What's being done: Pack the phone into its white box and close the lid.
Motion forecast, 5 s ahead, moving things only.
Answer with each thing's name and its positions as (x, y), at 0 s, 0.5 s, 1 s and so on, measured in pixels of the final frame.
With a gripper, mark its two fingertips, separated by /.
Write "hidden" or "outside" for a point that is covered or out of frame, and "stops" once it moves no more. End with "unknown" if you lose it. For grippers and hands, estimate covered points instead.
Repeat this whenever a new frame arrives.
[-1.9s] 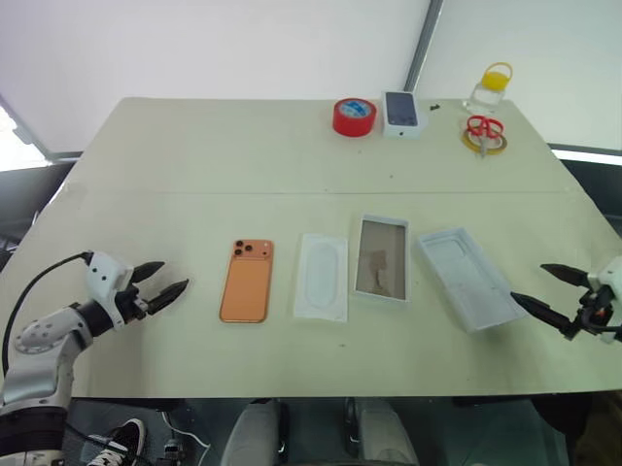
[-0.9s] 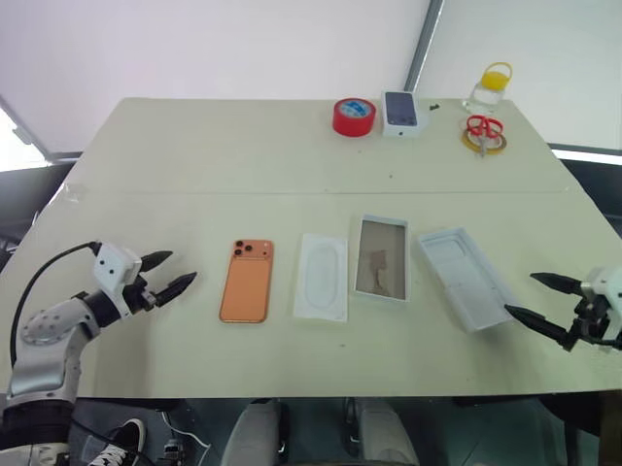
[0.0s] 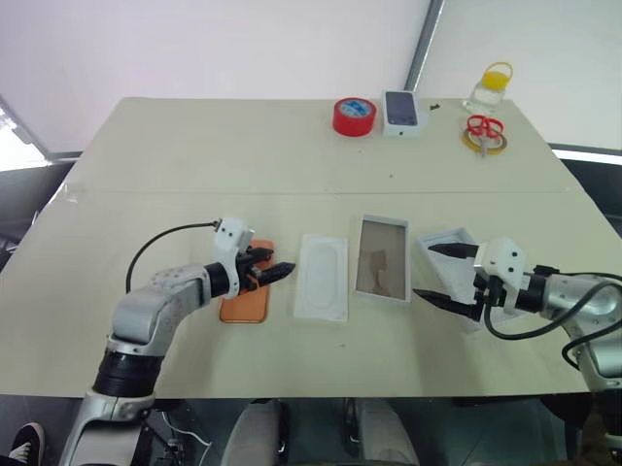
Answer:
white insert tray: (322, 277) (322, 277) (332, 276) (319, 260) (316, 237) (326, 217) (342, 233) (355, 255) (353, 262) stops
white box base: (382, 259) (382, 259) (388, 262) (388, 262) (377, 263) (351, 265) stops
left gripper: (274, 251)/(296, 264) (313, 275)/(319, 275) (314, 272)/(317, 270) (300, 257)/(304, 255) (296, 236)/(300, 234) (304, 219)/(308, 217) (321, 233)/(324, 231) (334, 253)/(337, 251) (328, 244)/(333, 242) (287, 238)/(292, 235) (281, 246)/(285, 242)
right gripper: (427, 248)/(412, 289) (430, 247)/(413, 288) (429, 241)/(411, 282) (395, 269)/(387, 312) (369, 295)/(367, 319) (340, 300)/(338, 309) (392, 272)/(386, 304) (414, 264)/(404, 294) (411, 260)/(402, 285) (371, 269)/(369, 276) (350, 265)/(351, 268)

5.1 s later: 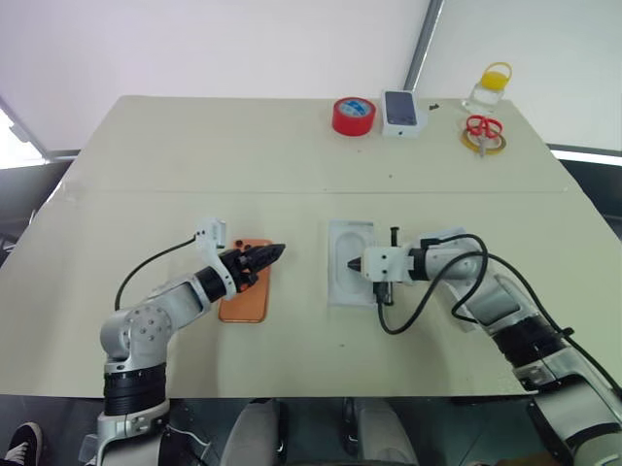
orange phone: (247, 281) (238, 283) (244, 282) (252, 281) (262, 276) (267, 272) (268, 268) (268, 263) (261, 268) (262, 267) (263, 260)
white box lid with phone picture: (469, 279) (459, 274) (463, 275) (463, 275) (466, 277) (466, 277) (466, 277) (461, 275) stops
left gripper: (282, 249)/(286, 245) (236, 250)/(242, 249) (221, 275)/(225, 272) (238, 270)/(243, 267) (247, 267)/(253, 263) (253, 263)/(259, 259) (257, 258)/(263, 253) (286, 264)/(292, 261) (275, 265)/(282, 262) (271, 264)/(276, 260) (268, 260)/(274, 256)
right gripper: (347, 263)/(348, 266) (327, 214)/(328, 217) (289, 269)/(289, 273) (279, 269)/(279, 273) (285, 263)/(285, 267) (289, 260)/(289, 264) (291, 259)/(291, 263) (287, 261)/(287, 265) (284, 263)/(284, 267) (284, 263)/(284, 267) (295, 268)/(295, 279)

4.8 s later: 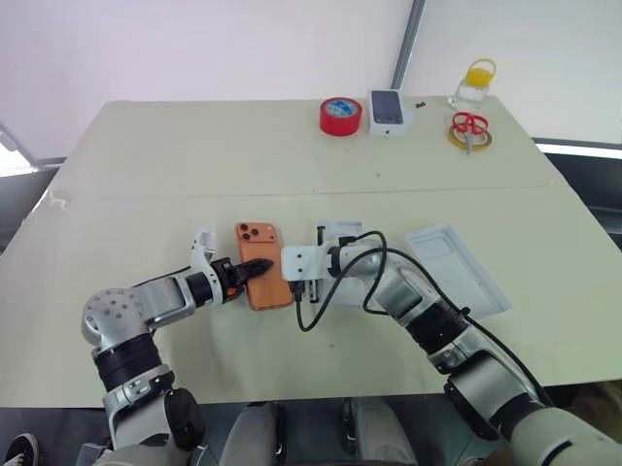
orange phone: (263, 266) (263, 251) (263, 237) (273, 235) (282, 231) (292, 231) (294, 240) (302, 242) stops
white insert tray: (342, 264) (344, 262) (346, 260) (335, 256) (321, 251) (309, 247) (309, 247) stops
white box base: (342, 266) (345, 265) (347, 263) (336, 259) (321, 253) (309, 249) stops
left gripper: (268, 266)/(274, 262) (269, 252)/(275, 248) (269, 238)/(275, 233) (277, 236)/(283, 232) (286, 233)/(292, 229) (297, 232)/(303, 228) (305, 230)/(311, 225) (309, 226)/(317, 221) (300, 224)/(306, 219) (277, 220)/(282, 216) (271, 245)/(275, 241)
right gripper: (284, 263)/(284, 267) (312, 276)/(313, 296) (341, 289)/(342, 325) (343, 284)/(343, 310) (343, 269)/(341, 302) (342, 256)/(338, 295) (338, 249)/(333, 288) (330, 250)/(325, 289) (346, 241)/(339, 278) (358, 236)/(353, 261) (348, 243)/(348, 246)

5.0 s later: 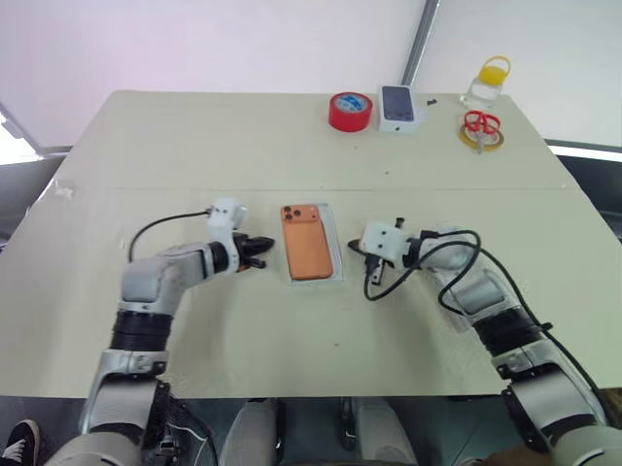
orange phone: (306, 242) (324, 245) (330, 246) (341, 250) (367, 264) (382, 274) (383, 275) (383, 275) (383, 275) (378, 274) (377, 274)
white insert tray: (312, 243) (325, 245) (330, 246) (341, 250) (367, 265) (382, 275) (383, 276) (383, 276) (383, 276) (379, 275) (377, 275)
white box base: (312, 245) (325, 247) (330, 248) (341, 252) (368, 267) (383, 276) (384, 277) (384, 277) (384, 277) (380, 277) (378, 277)
white box lid with phone picture: (466, 276) (466, 276) (466, 277) (468, 277) (469, 278) (469, 278) (469, 278) (469, 278) (469, 278) (459, 275) (420, 230)
left gripper: (271, 245)/(275, 241) (295, 251)/(300, 248) (290, 243)/(295, 241) (305, 254)/(309, 253) (338, 274)/(342, 274) (351, 279)/(355, 280) (282, 249)/(293, 260) (243, 239)/(261, 271) (244, 257)/(259, 300) (250, 263)/(265, 309) (256, 260)/(268, 291)
right gripper: (348, 243)/(348, 246) (354, 252)/(354, 255) (358, 253)/(358, 256) (366, 249)/(367, 252) (392, 265)/(393, 269) (410, 280)/(410, 284) (429, 247)/(417, 263) (443, 257)/(416, 288) (443, 271)/(417, 297) (438, 281)/(427, 297) (403, 240)/(400, 245)

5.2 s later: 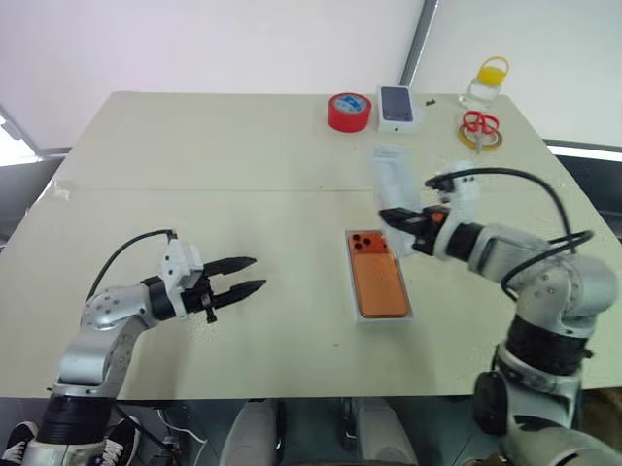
white box lid with phone picture: (398, 201) (339, 225) (328, 268) (345, 269) (370, 263) (361, 261) (361, 261) (378, 264) (382, 265) (382, 268) (381, 276)
left gripper: (258, 259)/(267, 281) (279, 254)/(283, 259) (289, 256)/(292, 257) (320, 255)/(324, 256) (350, 247)/(353, 248) (327, 237)/(330, 239) (323, 244)/(327, 245) (341, 249)/(345, 250) (346, 254)/(350, 255) (346, 258)/(350, 259) (345, 267)/(349, 268)
right gripper: (382, 211)/(378, 213) (333, 236)/(329, 234) (322, 270)/(318, 267) (351, 264)/(347, 261) (398, 256)/(394, 253) (419, 241)/(416, 243) (402, 237)/(399, 239) (406, 248)/(403, 250) (407, 254)/(405, 257) (409, 262)/(407, 265) (409, 275)/(408, 279)

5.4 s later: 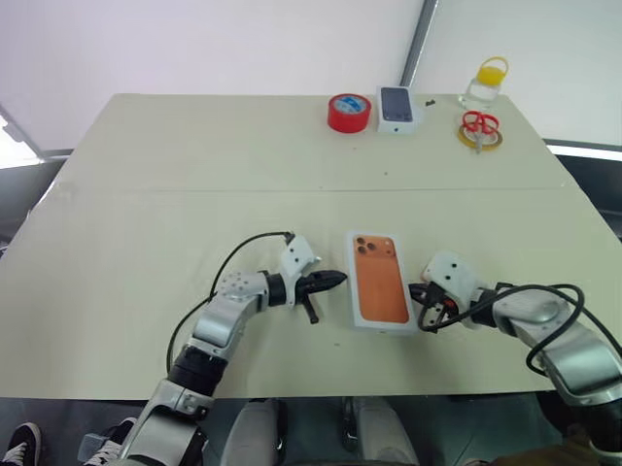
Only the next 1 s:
left gripper: (344, 275)/(348, 276) (348, 261)/(355, 265) (356, 244)/(365, 252)
right gripper: (409, 285)/(408, 289) (399, 280)/(396, 287) (389, 276)/(383, 287)

